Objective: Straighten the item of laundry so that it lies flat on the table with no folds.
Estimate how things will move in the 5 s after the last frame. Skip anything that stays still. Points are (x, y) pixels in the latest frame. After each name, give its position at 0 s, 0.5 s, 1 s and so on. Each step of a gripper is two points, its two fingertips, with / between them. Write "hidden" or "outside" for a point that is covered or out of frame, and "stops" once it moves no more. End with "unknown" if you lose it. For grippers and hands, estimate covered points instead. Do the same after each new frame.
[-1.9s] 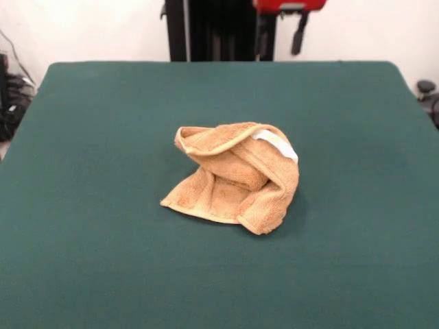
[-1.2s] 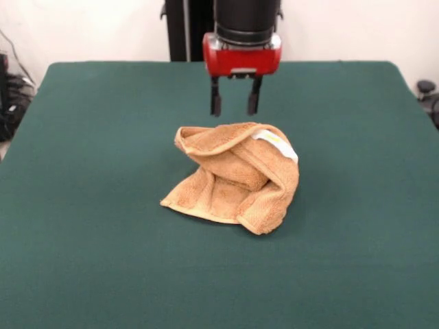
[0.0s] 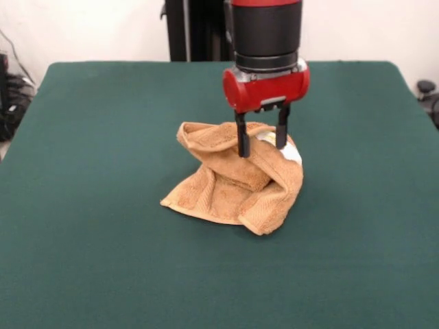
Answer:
orange towel: (240, 178) (241, 176) (241, 171) (241, 170) (238, 154) (251, 120) (278, 114) (294, 122) (296, 128) stops
gripper: (278, 147)/(252, 153) (277, 157)/(252, 164) (282, 153)/(259, 162) (279, 155)/(267, 159) (270, 142)/(270, 142) (270, 92)/(270, 92) (291, 77)/(291, 77) (330, 88)/(319, 94) (327, 80)/(312, 84) (296, 75)/(278, 78) (265, 103)/(245, 107)

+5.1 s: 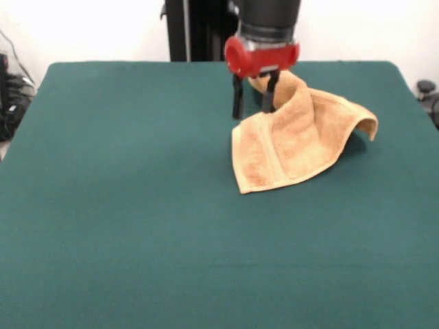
orange towel: (296, 128) (296, 128) (296, 128) (295, 128) (295, 130) (295, 131) (290, 138) (273, 161) (245, 183) (233, 195) (233, 195)
gripper: (263, 112)/(242, 117) (274, 136)/(253, 142) (274, 143)/(253, 150) (272, 154)/(253, 161) (266, 161)/(262, 162) (264, 161)/(264, 161) (259, 168)/(259, 168) (232, 187)/(232, 187) (184, 208)/(184, 208) (180, 215)/(157, 227) (181, 211)/(156, 222)

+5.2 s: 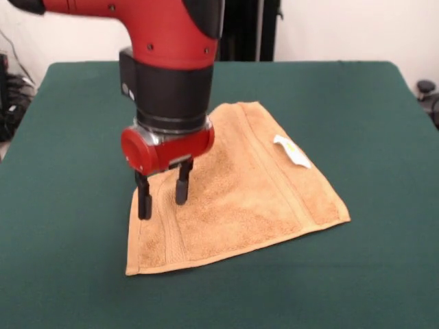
gripper: (179, 206)/(153, 217) (175, 166)/(148, 175) (183, 149)/(152, 154) (199, 140)/(169, 144) (182, 122)/(155, 126) (198, 106)/(174, 111) (235, 106)/(213, 114) (248, 109)/(229, 119) (239, 117)/(238, 118) (240, 118)/(240, 118) (231, 94)/(231, 94)

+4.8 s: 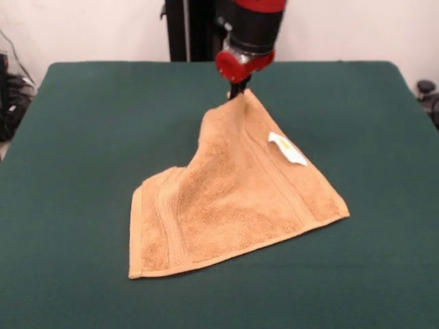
orange towel: (233, 195) (228, 192) (221, 191) (217, 193) (215, 196) (221, 185) (225, 177) stops
gripper: (234, 104)/(234, 104) (225, 86)/(225, 86) (200, 83)/(200, 83) (204, 87)/(204, 87) (228, 105)/(228, 105) (262, 118)/(262, 118) (277, 118)/(277, 118) (297, 113)/(279, 120) (279, 81)/(261, 86) (258, 77)/(237, 80) (251, 128)/(227, 132)

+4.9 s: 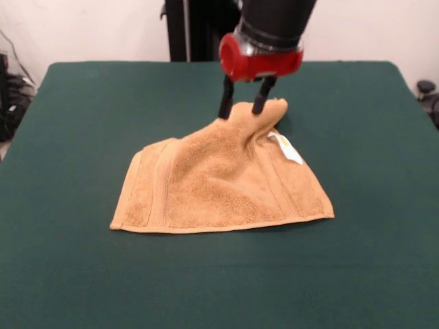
orange towel: (224, 174) (224, 174) (226, 175) (226, 175) (223, 178) (229, 181) (253, 189) (286, 200) (304, 205) (307, 206) (308, 205)
gripper: (253, 115)/(229, 118) (255, 166)/(231, 172) (271, 178)/(248, 185) (271, 180)/(249, 188) (254, 189)/(254, 189) (260, 190)/(260, 190) (294, 197)/(294, 197) (341, 205)/(341, 205) (355, 209)/(355, 209) (357, 209)/(356, 210) (384, 193)/(367, 205)

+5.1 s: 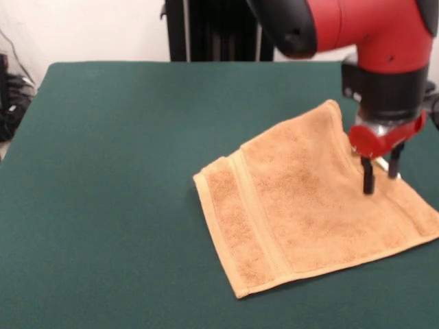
orange towel: (309, 204) (309, 204) (309, 204) (309, 204) (309, 204) (309, 204) (309, 204) (309, 204) (310, 203) (314, 202) (317, 199)
gripper: (388, 187)/(370, 198) (386, 129)/(365, 140) (322, 130)/(297, 138) (260, 141)/(235, 148) (243, 143)/(218, 149) (238, 159)/(208, 164) (209, 163)/(178, 165) (203, 164)/(174, 165) (218, 183)/(191, 184) (240, 185)/(214, 186) (234, 182)/(234, 182)

